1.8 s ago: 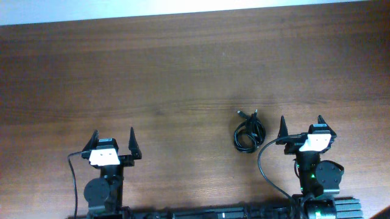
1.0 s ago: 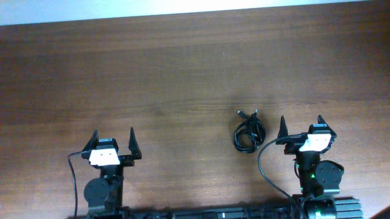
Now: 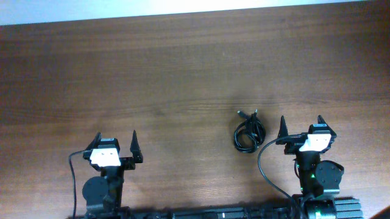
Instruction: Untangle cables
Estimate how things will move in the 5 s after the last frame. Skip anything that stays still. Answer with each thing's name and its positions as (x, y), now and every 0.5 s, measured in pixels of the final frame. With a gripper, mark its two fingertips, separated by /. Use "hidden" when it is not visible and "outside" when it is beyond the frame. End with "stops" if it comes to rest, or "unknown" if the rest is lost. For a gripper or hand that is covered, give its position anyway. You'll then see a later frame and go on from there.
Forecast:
robot's left gripper: (100, 133)/(133, 131) (103, 128)/(135, 127) (115, 123)/(145, 123) (130, 116)/(160, 122) (141, 112)/(170, 120) (141, 112)/(170, 120) (142, 112)/(171, 120) (142, 112)/(172, 120) (142, 112)/(172, 120) (143, 111)/(172, 118) (143, 109)/(172, 117)
robot's right gripper: (284, 117)/(317, 116) (284, 117)/(317, 116) (284, 117)/(317, 117) (284, 117)/(317, 117) (284, 117)/(317, 116) (284, 117)/(317, 116) (278, 116)/(312, 111) (265, 99)/(294, 91) (256, 93)/(282, 87) (265, 93)/(292, 92) (247, 121)/(270, 120)

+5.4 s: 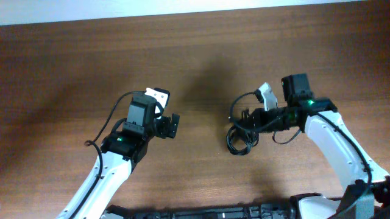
black cable bundle: (243, 134) (225, 86) (222, 92) (217, 108) (216, 128) (225, 139) (232, 138) (214, 120) (210, 117) (214, 108) (220, 95)
robot's left gripper: (146, 108)/(175, 116) (194, 113)/(212, 112) (222, 107)/(222, 107) (205, 102)/(206, 103) (207, 131)/(207, 133) (217, 142)/(216, 144) (232, 142)/(231, 144) (219, 132)/(218, 133) (208, 121)/(208, 123) (208, 110)/(208, 112) (222, 103)/(222, 104)
robot's right gripper: (243, 124)/(243, 124) (231, 72)/(231, 72) (224, 76)/(224, 76) (257, 84)/(272, 85) (239, 119)/(240, 95) (237, 121)/(234, 93) (229, 124)/(227, 95) (246, 90)/(274, 83) (231, 83)/(253, 71) (230, 103)/(244, 79) (233, 102)/(235, 94)

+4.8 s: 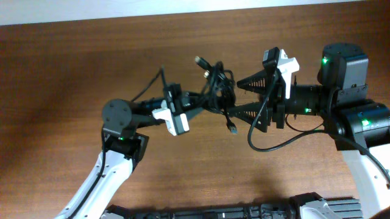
black cable bundle: (218, 92) (224, 99) (213, 68) (220, 77) (227, 85) (231, 91) (226, 85) (213, 66) (216, 74) (218, 73) (214, 65)
robot's left gripper: (216, 97)/(216, 99) (221, 94)/(222, 96) (210, 71)/(211, 73) (216, 85)/(217, 86) (227, 95)/(227, 96) (220, 83)/(221, 84) (202, 59)/(203, 60) (174, 43)/(175, 43) (201, 67)/(202, 68) (206, 75)/(207, 77) (197, 61)/(198, 62)
robot's right gripper: (231, 110)/(238, 85) (236, 99)/(236, 98) (232, 111)/(238, 86) (233, 108)/(235, 92) (234, 110)/(232, 90) (231, 94)/(231, 94) (233, 100)/(233, 100) (235, 102)/(244, 92) (235, 79)/(248, 66) (238, 76)/(252, 64) (217, 102)/(228, 81)

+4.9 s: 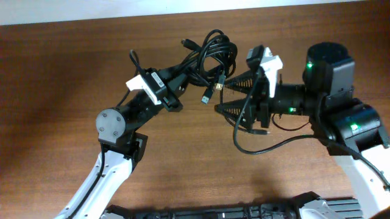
black cable bundle: (212, 64) (219, 71) (222, 85) (226, 91) (235, 83) (232, 88) (215, 61) (216, 65) (216, 62) (217, 62) (220, 67)
robot's left gripper: (197, 61)/(198, 63) (205, 71)/(206, 73) (195, 65)/(196, 66) (203, 77)/(204, 79) (213, 71)/(214, 72) (208, 62)/(209, 63) (192, 51)/(193, 52) (203, 58)/(204, 59) (198, 53)/(199, 53) (204, 60)/(205, 60) (208, 63)/(208, 64)
robot's right gripper: (217, 107)/(225, 85) (228, 74)/(248, 63) (232, 81)/(255, 66) (240, 95)/(258, 74) (242, 80)/(243, 79) (236, 92)/(238, 90) (234, 87)/(251, 71) (236, 70)/(241, 65) (239, 87)/(239, 87) (243, 69)/(263, 57) (249, 74)/(250, 74)

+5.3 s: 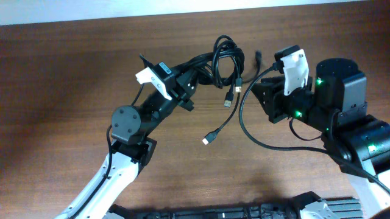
black cable bundle: (222, 69) (238, 108) (236, 115) (227, 75) (229, 81) (229, 91) (217, 85) (218, 96) (220, 102) (233, 93) (238, 90)
robot's left gripper: (204, 59)/(205, 60) (223, 87)/(224, 88) (223, 84)/(223, 85) (204, 59)/(205, 60) (212, 68)/(213, 69) (211, 66)/(211, 67) (198, 55)/(199, 55) (205, 60)/(206, 61) (214, 71)/(214, 72) (185, 46)/(214, 76) (211, 76)/(224, 113)
robot's right gripper: (253, 86)/(260, 82) (249, 111)/(272, 84) (254, 117)/(254, 117) (240, 128)/(256, 97) (239, 93)/(253, 72) (246, 91)/(246, 91) (237, 102)/(256, 77) (236, 120)/(258, 81) (230, 125)/(239, 96) (239, 105)/(239, 105) (251, 95)/(252, 95)

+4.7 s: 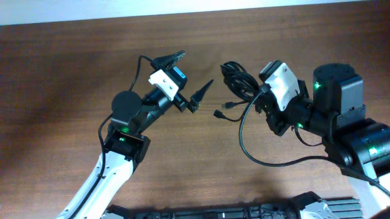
black cable bundle: (243, 88) (235, 91) (223, 92) (219, 93) (218, 85) (226, 90) (236, 99) (244, 116) (209, 78) (181, 55) (172, 54)
robot's left gripper: (185, 52)/(213, 80) (219, 80)/(230, 119) (228, 97)/(229, 97) (224, 92)/(224, 93) (217, 76)/(217, 77) (216, 74)/(216, 75) (236, 102)/(236, 102) (238, 132)/(238, 132) (200, 65)/(200, 65) (177, 44)/(177, 44) (167, 43)/(167, 43)
robot's right gripper: (254, 96)/(255, 96) (246, 99)/(246, 99) (240, 112)/(249, 99) (242, 93)/(242, 93) (237, 110)/(237, 110) (240, 106)/(265, 66) (237, 84)/(266, 47) (270, 53)/(313, 29) (275, 92)/(313, 75) (204, 88)/(221, 73) (182, 93)/(192, 78)

